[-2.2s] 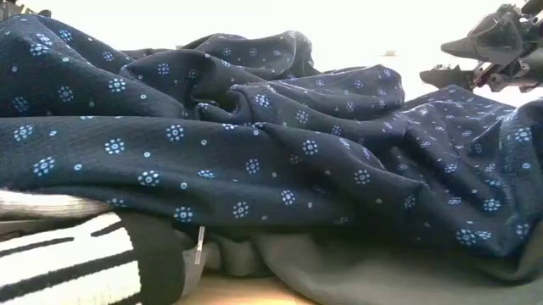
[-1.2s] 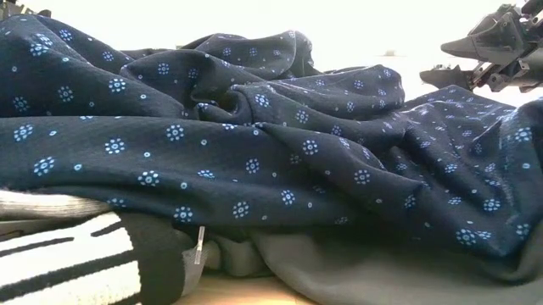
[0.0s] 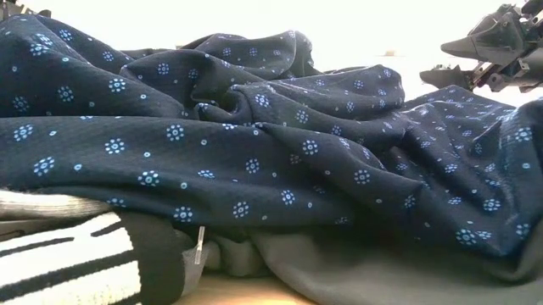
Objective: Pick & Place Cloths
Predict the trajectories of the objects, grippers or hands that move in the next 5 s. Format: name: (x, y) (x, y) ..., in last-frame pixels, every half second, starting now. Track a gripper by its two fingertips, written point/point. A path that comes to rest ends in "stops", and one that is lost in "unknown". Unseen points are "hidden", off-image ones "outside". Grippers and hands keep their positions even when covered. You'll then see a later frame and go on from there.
robot's left gripper: (32, 1)/outside (32, 1)/outside (32, 1)/outside (89, 11)/outside (86, 15)/outside outside outside outside outside outside (212, 55)/(234, 7)

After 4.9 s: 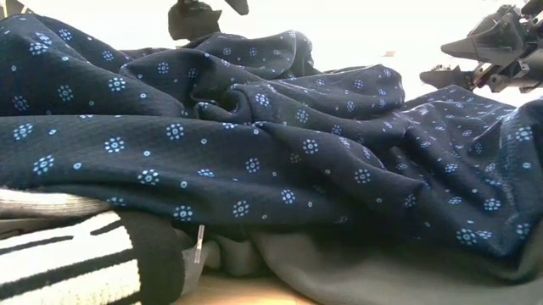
navy floral cloth: (271, 140) (271, 140) (271, 140) (272, 141) (273, 141) (273, 142) (274, 144) (275, 130) (293, 114) (276, 81) (227, 49)
robot's left gripper: (227, 48)/outside (167, 69)/(203, 37) (162, 92)/(202, 71) (160, 117)/(200, 104) (159, 136)/(200, 128) (164, 136)/(182, 133) (169, 134)/(170, 134) (235, 14)/(235, 13) outside outside outside
robot's right gripper: (440, 53)/(420, 77) (440, 53)/(421, 78) (440, 54)/(420, 78) (440, 60)/(421, 83) (440, 65)/(421, 88) (440, 64)/(421, 88) (440, 64)/(421, 88) (440, 64)/(421, 88) (440, 64)/(421, 88) (440, 68)/(421, 91) (440, 69)/(421, 92)

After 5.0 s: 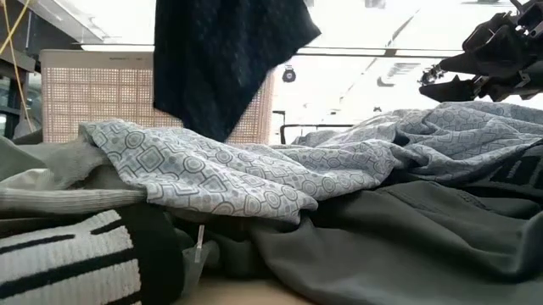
navy floral cloth: (227, 49) (128, 17) (147, 21) (198, 36) (202, 69) (191, 86) (177, 99) (164, 111) (158, 117) (155, 124) (154, 125)
robot's left gripper: outside outside outside outside outside (202, 1)/(203, 1) (197, 26)/(197, 26) (164, 80)/(164, 80) (170, 90)/(172, 90) (186, 66)/(199, 60) (229, 33)/(233, 19)

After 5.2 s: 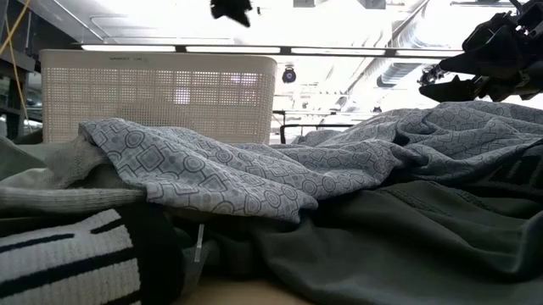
light blue geometric-print cloth: (311, 159) (311, 159) (311, 159) (311, 159) (311, 159) (311, 158) (312, 155) (318, 132) (327, 99) (325, 67) (276, 44)
robot's left gripper: (251, 17)/(253, 0) (289, 20)/(289, 1) (328, 40)/(322, 23) (357, 71)/(342, 55) (381, 105)/(358, 100) (369, 138)/(356, 138) (333, 148)/(331, 147) (336, 53)/(336, 53) outside outside outside

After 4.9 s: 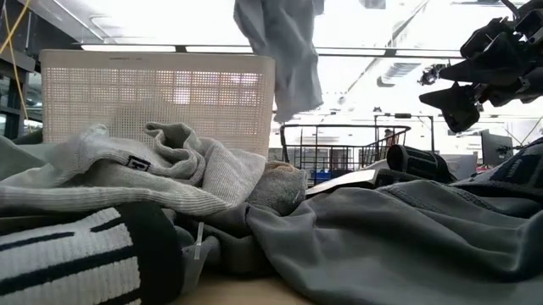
light blue geometric-print cloth: (283, 47) (252, 36) (222, 44) (180, 59) (178, 69) (170, 86) (168, 105) (168, 114) stops
robot's left gripper: outside outside outside outside outside (179, 22)/(180, 22) (176, 78)/(176, 78) (178, 114)/(179, 114) (173, 128)/(180, 126) (189, 90)/(202, 82) (186, 50)/(195, 37)

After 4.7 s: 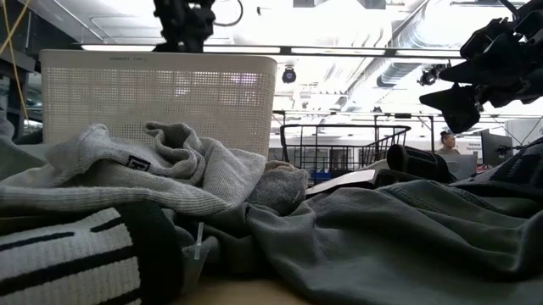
sage green cloth: (20, 159) (20, 159) (20, 159) (20, 159) (20, 159) (20, 159) (20, 160) (20, 161) (21, 160) (30, 147) (59, 97)
robot's left gripper: (190, 71)/(202, 61) (185, 34)/(191, 15) outside outside (82, 48)/(94, 21) (35, 102)/(44, 90) (23, 138)/(34, 129) (37, 143)/(42, 125) (38, 140)/(43, 117) (26, 131)/(28, 124) (87, 30)/(87, 29)
robot's right gripper: (440, 79)/(422, 101) (440, 79)/(422, 101) (440, 79)/(422, 101) (440, 79)/(422, 101) (440, 79)/(422, 101) (440, 78)/(422, 100) (440, 78)/(422, 100) (439, 77)/(422, 100) (439, 77)/(422, 100) (439, 77)/(422, 100) (436, 49)/(419, 79)

